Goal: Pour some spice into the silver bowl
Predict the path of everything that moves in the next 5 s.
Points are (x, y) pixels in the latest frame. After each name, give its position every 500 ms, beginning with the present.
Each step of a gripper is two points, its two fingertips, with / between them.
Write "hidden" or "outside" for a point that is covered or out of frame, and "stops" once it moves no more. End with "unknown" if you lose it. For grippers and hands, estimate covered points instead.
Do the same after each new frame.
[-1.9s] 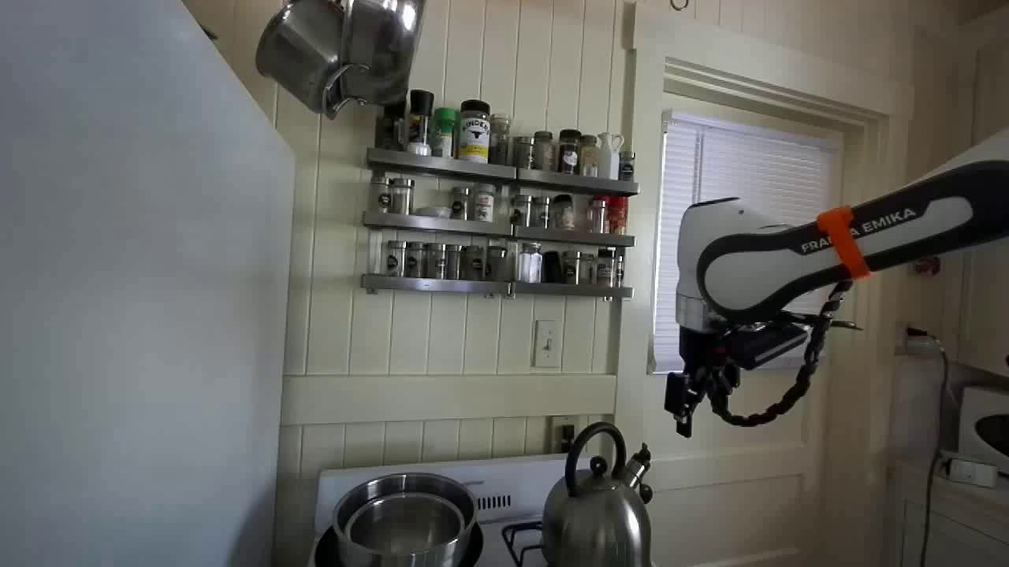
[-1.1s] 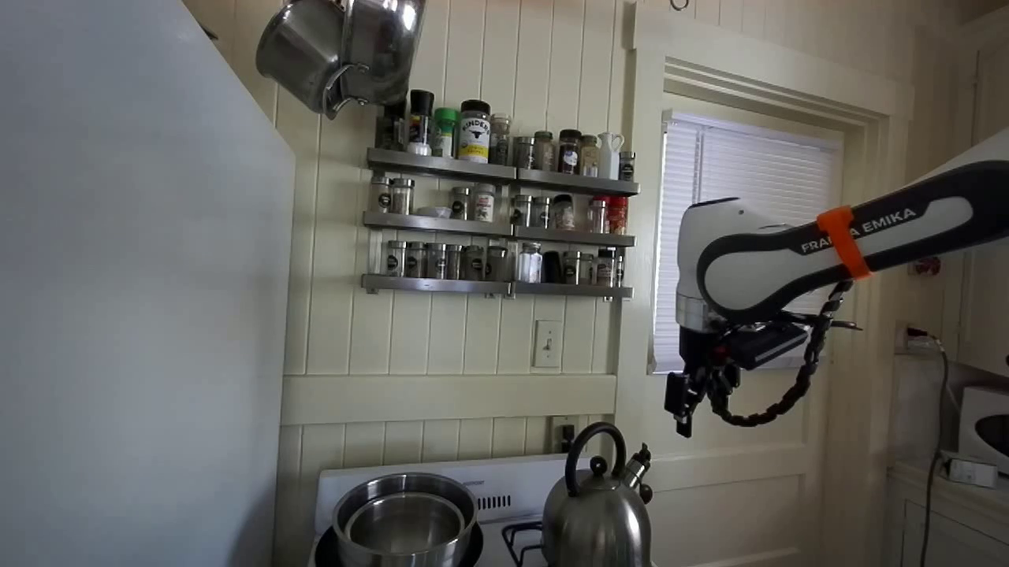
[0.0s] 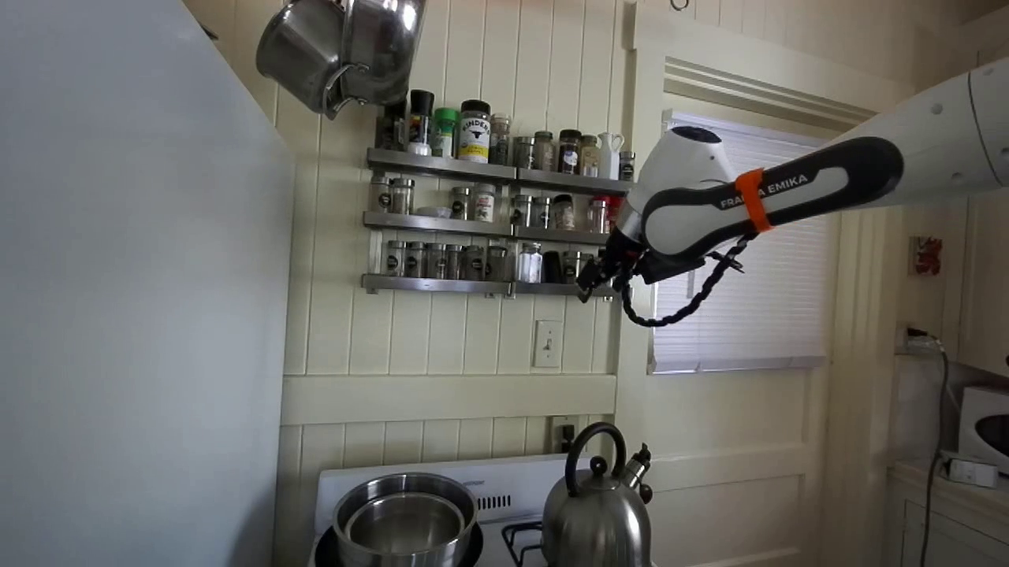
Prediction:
gripper: (613, 289)/(582, 300) (589, 280)/(558, 289) (585, 269)/(555, 277) (571, 265)/(541, 269) (557, 259)/(527, 260) (552, 260)/(522, 261) (543, 260)/(518, 261) (545, 256)/(520, 258) (538, 258)/(523, 259) (538, 257)/(523, 258) (547, 258)/(532, 260)

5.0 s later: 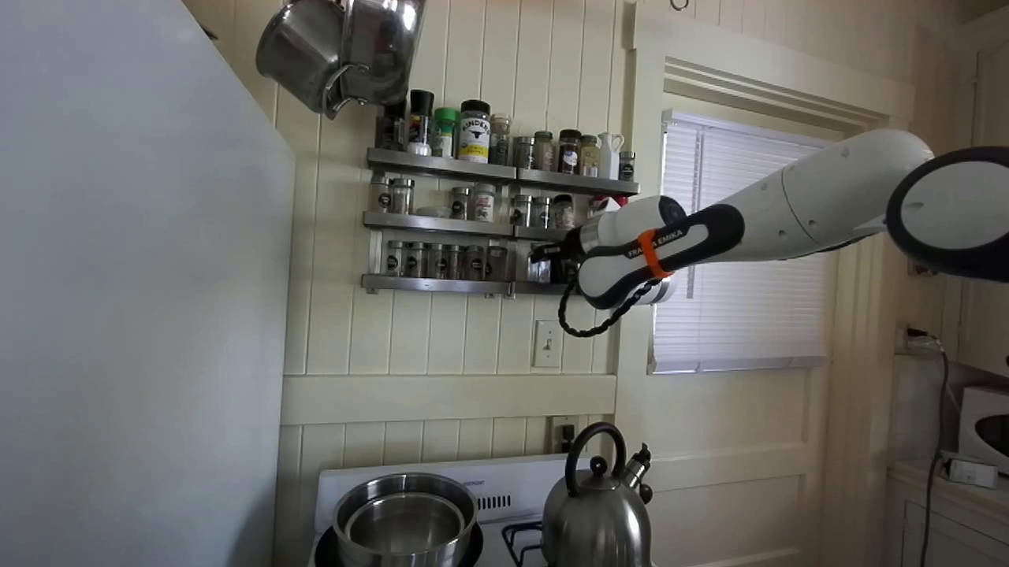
clear glass spice jar with silver lid: (539, 266) (536, 265) (539, 263) (529, 264) (526, 263) (525, 263) (525, 261) (523, 252) (519, 236) (513, 246) (505, 288)
gripper: (547, 258)/(532, 260) (541, 256)/(526, 260) (546, 255)/(531, 261) (536, 255)/(521, 261) (531, 254)/(516, 260) (529, 253)/(514, 260) (534, 257)/(518, 263) (538, 243)/(521, 251) (533, 229)/(517, 234) (519, 228)/(504, 230) (500, 303)/(487, 308)

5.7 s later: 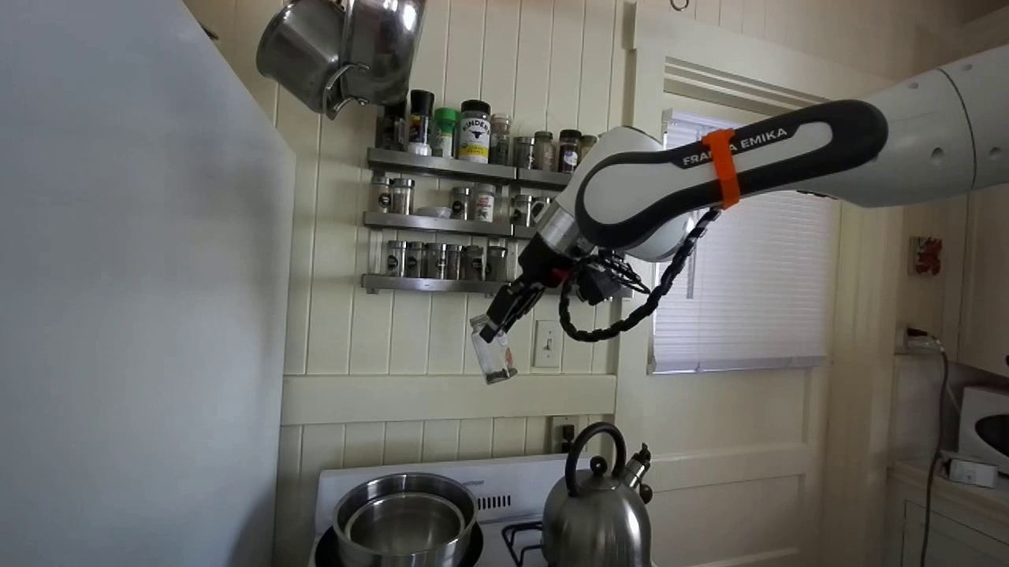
clear glass spice jar with silver lid: (492, 350) (482, 397) (504, 417) (506, 426) (507, 434) (506, 449) (504, 443) (490, 417) (460, 372) (419, 319) (395, 278)
gripper: (499, 331)/(486, 338) (482, 379)/(475, 387) (499, 405)/(499, 410) (502, 421)/(508, 425) (505, 419)/(510, 423) (493, 442)/(501, 447) (495, 435)/(507, 438) (482, 405)/(491, 411) (457, 360)/(459, 367) (424, 304)/(417, 313) (401, 257)/(387, 264)

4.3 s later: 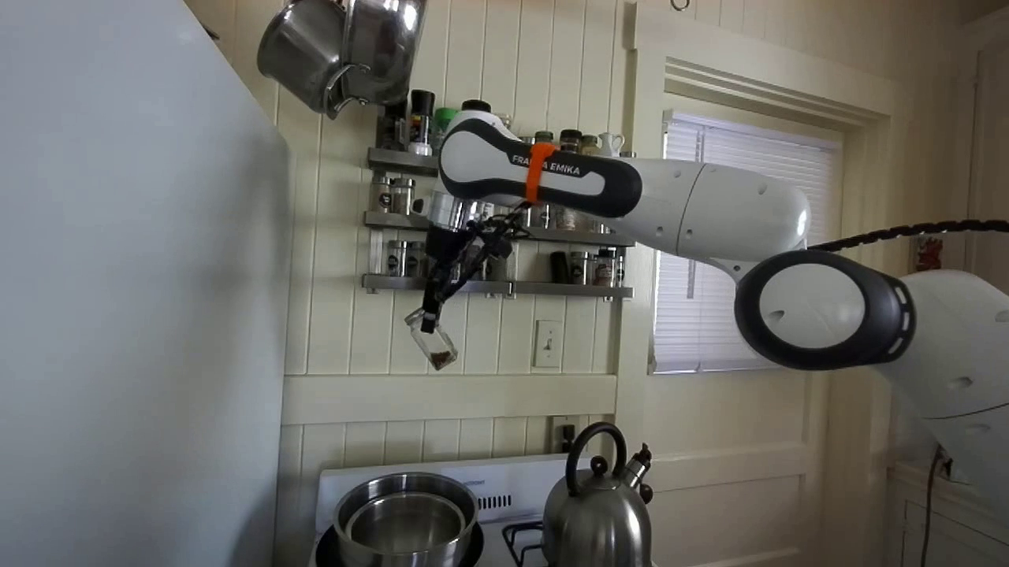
clear glass spice jar with silver lid: (430, 339) (398, 284) (396, 269) (442, 267) (475, 262) (508, 257) (535, 254) (543, 257) (550, 259) (553, 254) (554, 244)
gripper: (434, 324)/(430, 332) (406, 268)/(393, 275) (403, 258)/(387, 263) (456, 255)/(439, 258) (500, 258)/(482, 263) (522, 254)/(504, 257) (551, 249)/(534, 251) (566, 257)/(550, 261) (564, 255)/(548, 259) (567, 247)/(551, 252) (563, 236)/(547, 240)

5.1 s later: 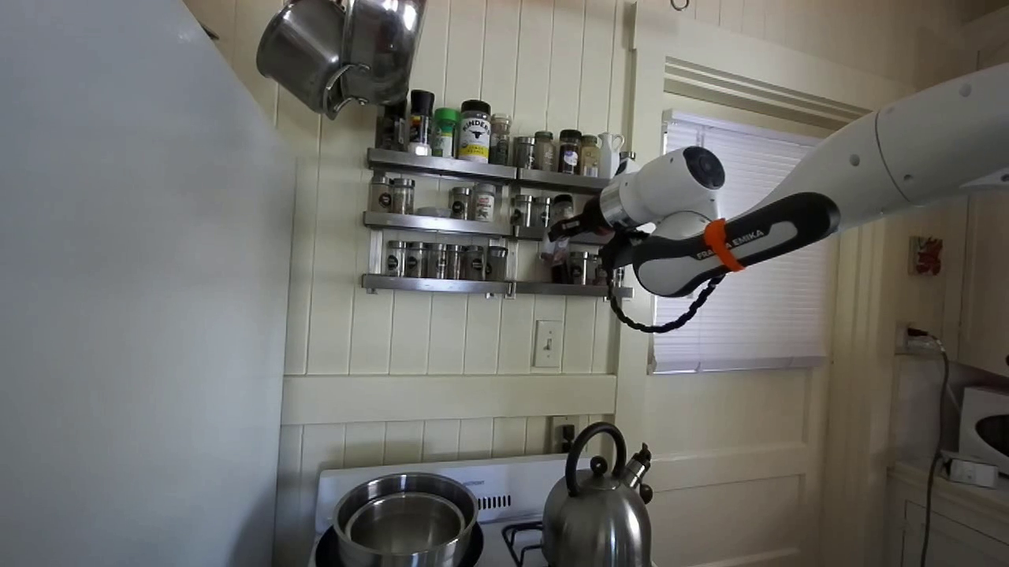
gripper: (565, 234)/(550, 238) (563, 238)/(547, 242) (563, 242)/(546, 245) (560, 248)/(544, 253) (560, 244)/(543, 248) (562, 243)/(545, 247) (561, 250)/(545, 253) (559, 256)/(543, 260) stops

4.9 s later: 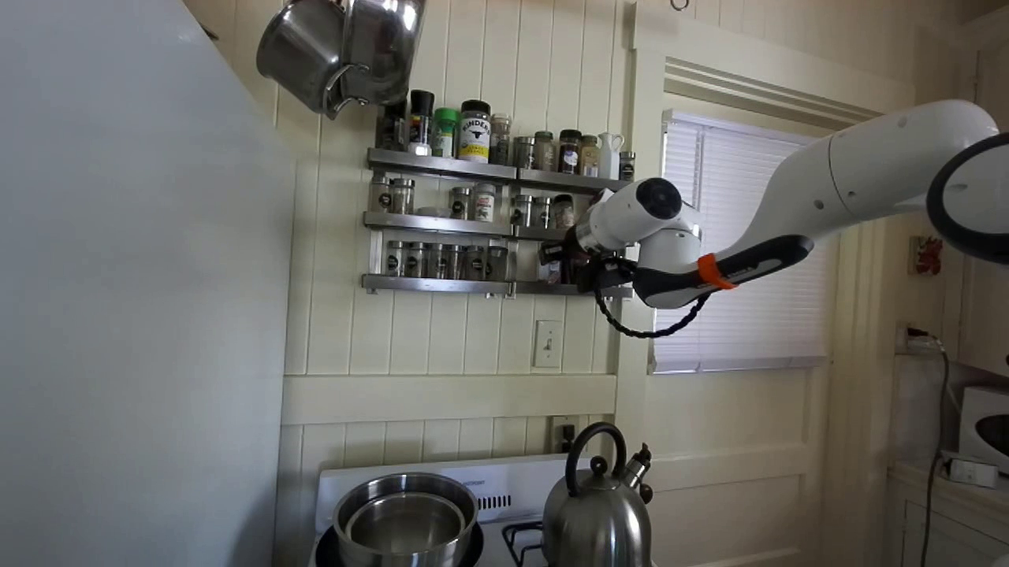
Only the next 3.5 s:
clear glass spice jar with silver lid: (550, 260) (553, 261) (553, 263) (547, 265) (539, 265) (530, 266) stops
gripper: (558, 259)/(541, 263) (560, 259)/(544, 262) (559, 259)/(543, 262) (556, 260)/(539, 261) (552, 261)/(535, 261) (553, 272)/(520, 271) (563, 274)/(529, 276) (551, 276)/(515, 272)

